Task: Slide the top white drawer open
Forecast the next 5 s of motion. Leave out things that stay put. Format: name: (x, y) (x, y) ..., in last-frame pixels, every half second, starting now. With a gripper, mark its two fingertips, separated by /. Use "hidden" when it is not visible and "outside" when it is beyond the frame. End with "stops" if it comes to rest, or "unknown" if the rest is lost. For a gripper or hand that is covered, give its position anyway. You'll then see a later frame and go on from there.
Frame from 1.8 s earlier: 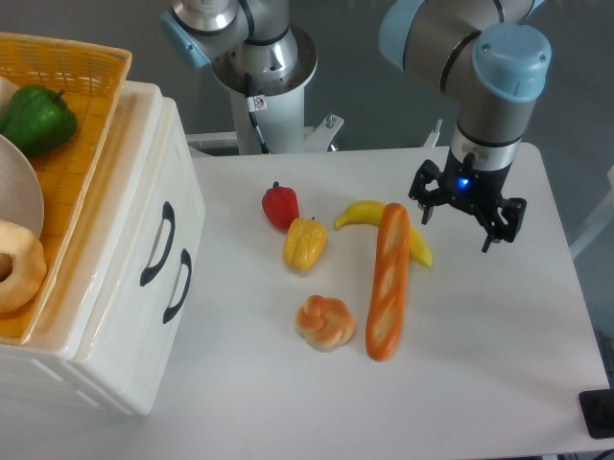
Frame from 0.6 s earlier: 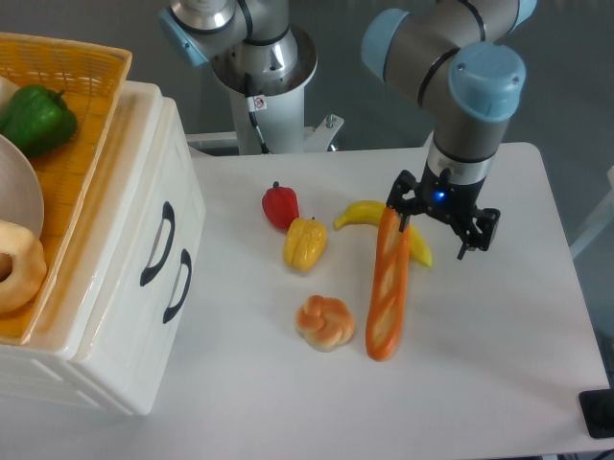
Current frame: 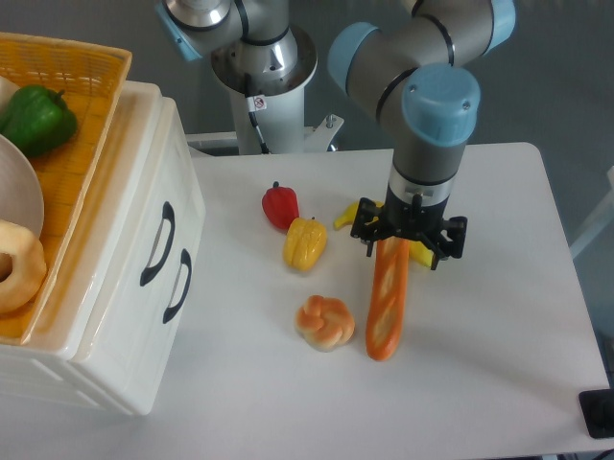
gripper: (431, 265)/(372, 253) (389, 273)/(330, 269) (330, 274)/(271, 272) (294, 263)/(234, 262) (268, 262)/(208, 259) (251, 269)/(190, 258) (246, 267)/(188, 251) (240, 255)/(181, 244) (233, 257)/(173, 245) (230, 256)/(170, 245) (228, 256)/(168, 244)

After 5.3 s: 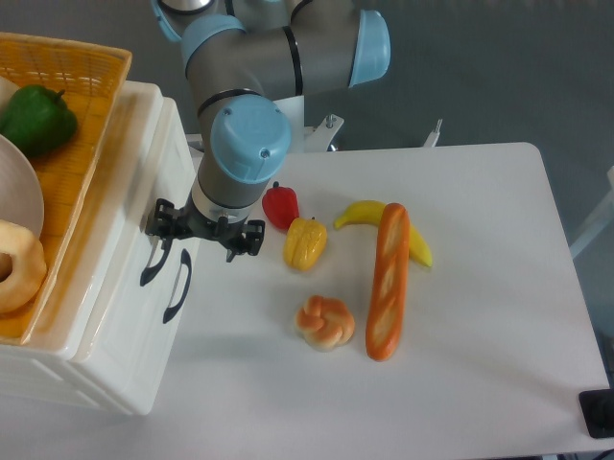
white drawer with black handle: (75, 240) (75, 240) (75, 240) (75, 240) (79, 240) (87, 241) (94, 241) (101, 243) (110, 245) (128, 249) (147, 251)
gripper: (227, 256)/(168, 244) (226, 256)/(167, 245) (225, 257)/(166, 244) (226, 257)/(167, 245) (234, 255)/(174, 243) (240, 252)/(181, 241) (247, 255)/(188, 244) (256, 258)/(196, 248) (266, 262)/(206, 251) (284, 266)/(223, 257) (302, 266)/(242, 257)

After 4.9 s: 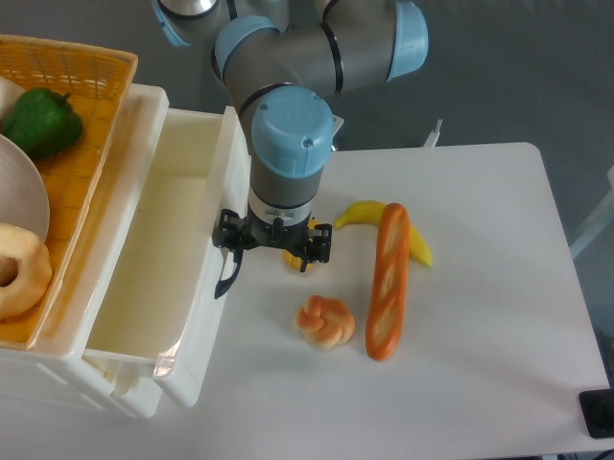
white drawer with black handle: (145, 251) (161, 252) (174, 254) (178, 255) (182, 256) (179, 257) (178, 257) (178, 255) stops
gripper: (299, 266)/(239, 257) (319, 268)/(259, 260) (328, 269)/(268, 261) (334, 270)/(274, 263) (337, 271)/(278, 263) (333, 273)/(274, 264) (331, 273)/(272, 264) (329, 272)/(271, 264) (331, 267)/(274, 259) (332, 266)/(275, 257) (326, 264)/(270, 255)

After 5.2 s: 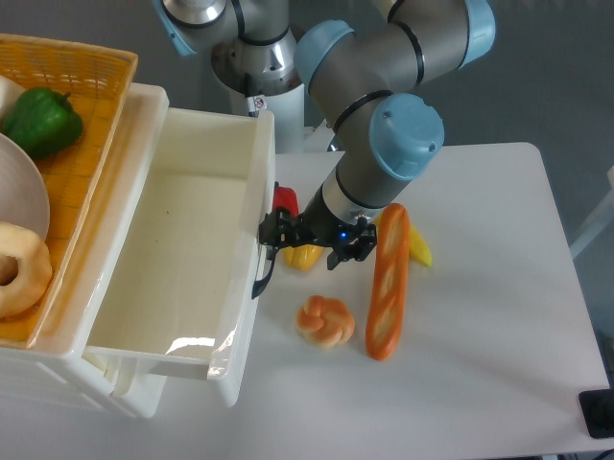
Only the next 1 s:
gripper: (327, 264)/(272, 255) (341, 262)/(285, 254) (383, 266)/(324, 259)

